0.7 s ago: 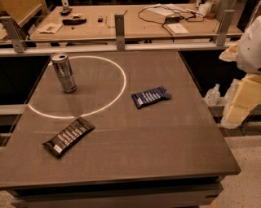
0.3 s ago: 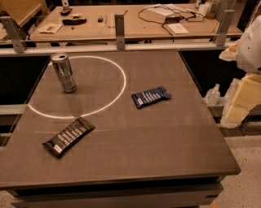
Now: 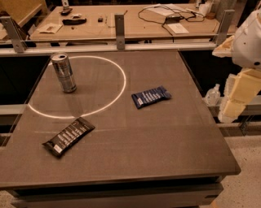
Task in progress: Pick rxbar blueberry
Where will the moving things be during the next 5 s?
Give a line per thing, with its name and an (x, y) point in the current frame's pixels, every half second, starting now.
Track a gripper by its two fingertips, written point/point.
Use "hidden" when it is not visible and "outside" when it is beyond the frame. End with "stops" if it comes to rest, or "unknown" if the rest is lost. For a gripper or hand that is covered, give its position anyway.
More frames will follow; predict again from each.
robot gripper: (224, 119)/(214, 53) (211, 116)/(198, 56) (199, 117)/(190, 63) (193, 115)/(179, 65) (185, 112)/(169, 66) (178, 110)/(160, 66) (170, 108)/(150, 66) (167, 108)/(146, 68) (164, 108)/(142, 70) (162, 111)/(141, 74) (160, 112)/(140, 79)

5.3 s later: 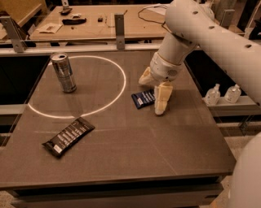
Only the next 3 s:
blue RXBAR blueberry bar: (151, 97) (152, 98) (153, 98) (153, 99) (155, 94) (157, 84) (157, 72)
robot gripper: (159, 113)/(140, 82) (156, 110)/(142, 85) (154, 107)/(143, 88) (153, 104)/(144, 90) (155, 100)/(146, 86) (156, 90)/(149, 76) (155, 77)/(149, 63)

